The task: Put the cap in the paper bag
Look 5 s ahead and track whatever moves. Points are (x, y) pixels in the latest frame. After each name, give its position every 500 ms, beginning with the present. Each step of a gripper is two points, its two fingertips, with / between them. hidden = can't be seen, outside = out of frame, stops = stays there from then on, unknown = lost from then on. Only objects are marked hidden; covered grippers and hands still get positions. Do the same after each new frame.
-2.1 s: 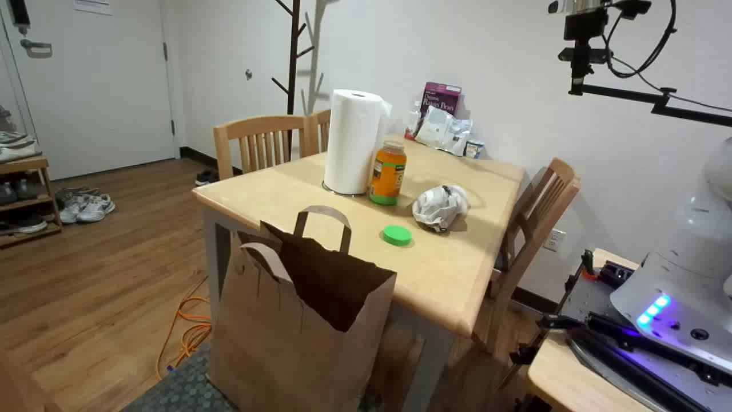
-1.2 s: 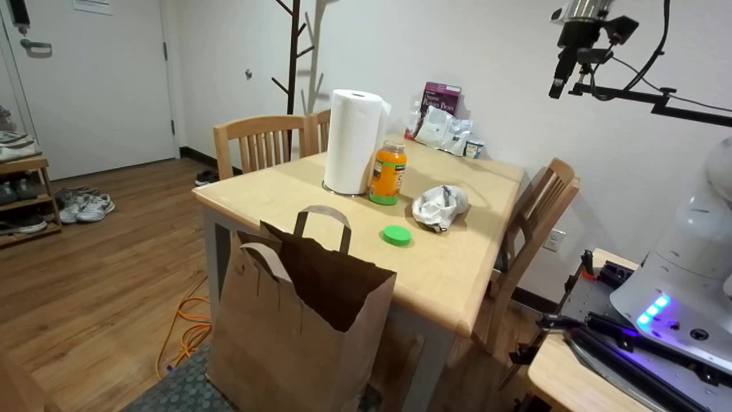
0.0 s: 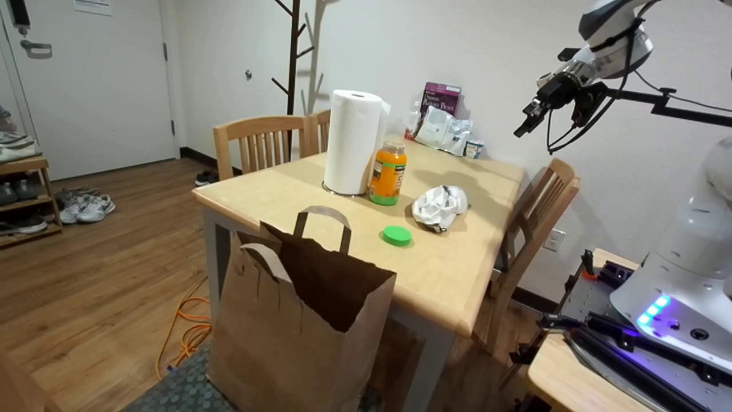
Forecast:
gripper: (517, 135)/(525, 115) (514, 149)/(525, 123) (502, 155)/(508, 132) (489, 174)/(491, 156) (489, 179)/(489, 166) (483, 179)/(486, 165) (483, 180)/(486, 166) (486, 181)/(487, 167) (485, 179)/(487, 165) (467, 182)/(475, 165) (465, 186)/(472, 169)

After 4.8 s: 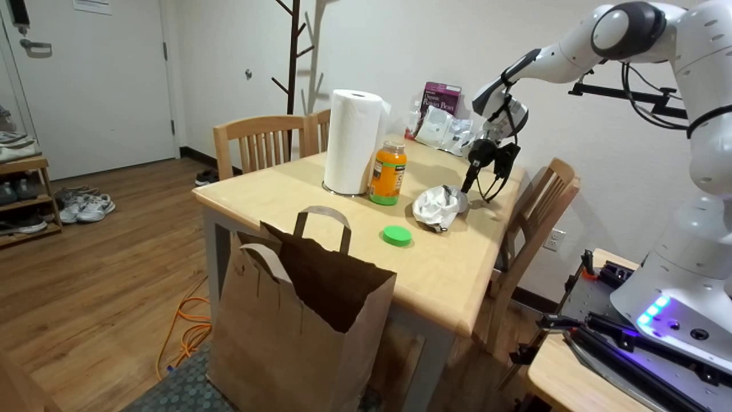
white baseball cap: (440, 207) (440, 207) (440, 207) (440, 207) (440, 205) (439, 199) (438, 190) (436, 181) (451, 163) (486, 153) (516, 145)
gripper: (465, 192)/(472, 174) (463, 174)/(471, 157) (466, 187)/(470, 171) (464, 198)/(464, 182) (453, 190)/(457, 175) (455, 177)/(458, 171) (456, 173)/(457, 172) (459, 159)/(460, 158) (468, 125)/(469, 124) (479, 101)/(480, 100) (489, 102)/(490, 101)

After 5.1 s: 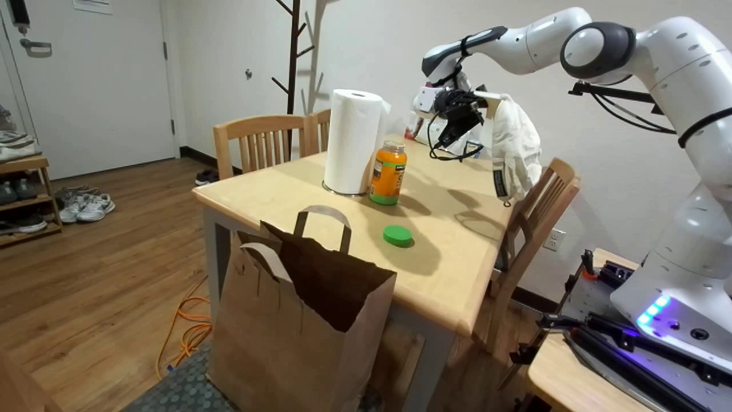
white baseball cap: (515, 147) (456, 155) (398, 151) (377, 157) (344, 156) (334, 134) (328, 118) (315, 133) (307, 124) (285, 115) (257, 159)
gripper: (486, 104)/(488, 103) (450, 94)/(451, 93) (404, 72)/(405, 70) (387, 83)/(388, 82) (357, 82)/(358, 81) (344, 66)/(346, 66) (346, 35)/(347, 35) (335, 56)/(337, 56) (331, 38)/(333, 38) (322, 25)/(324, 25) (294, 73)/(296, 73)

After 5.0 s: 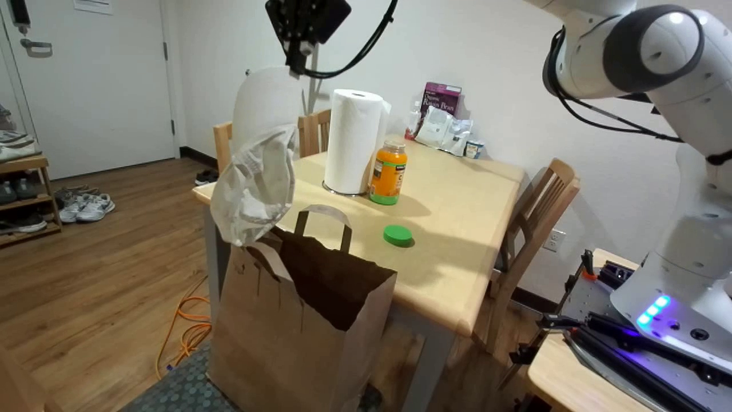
white baseball cap: (257, 159) (258, 154) (258, 150) (261, 141) (266, 131) (278, 147) (273, 169) (260, 182) (256, 186) (259, 189) (253, 184)
gripper: (294, 73)/(296, 73) (288, 96)/(290, 96) (286, 75)/(288, 75) (292, 32)/(294, 31) (293, 34)/(294, 33) (293, 57)/(294, 57) (293, 85)/(294, 84) (262, 109)/(262, 109) (263, 97)/(263, 96) (256, 89)/(255, 88) (234, 89)/(232, 89)

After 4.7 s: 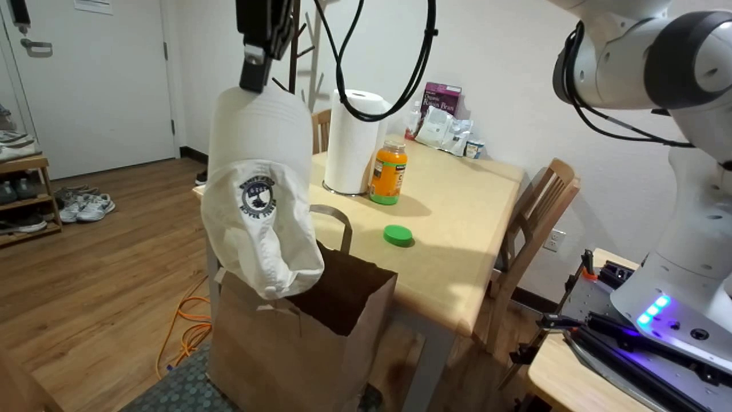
white baseball cap: (261, 192) (247, 178) (241, 116) (217, 84) (225, 74) (247, 81) (273, 97) (282, 119) (286, 142) (317, 139) (336, 183)
gripper: (252, 93)/(251, 92) (226, 85)/(224, 85) (237, 13)/(235, 13) outside outside outside outside outside (262, 25)/(259, 23) (311, 24)/(308, 23) (318, 21)/(315, 20)

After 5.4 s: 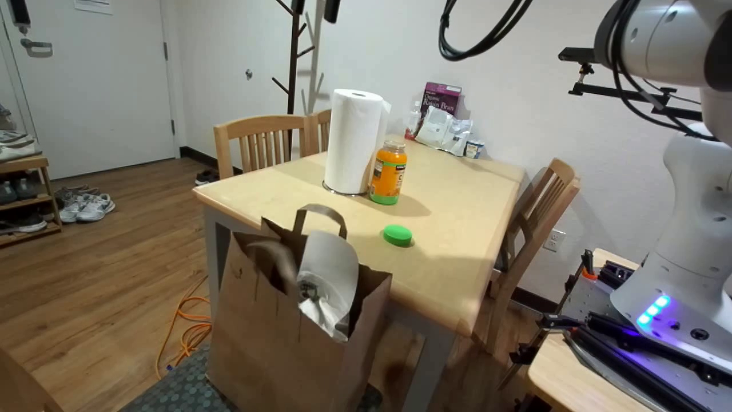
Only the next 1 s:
gripper: (328, 20)/(299, 12) outside outside

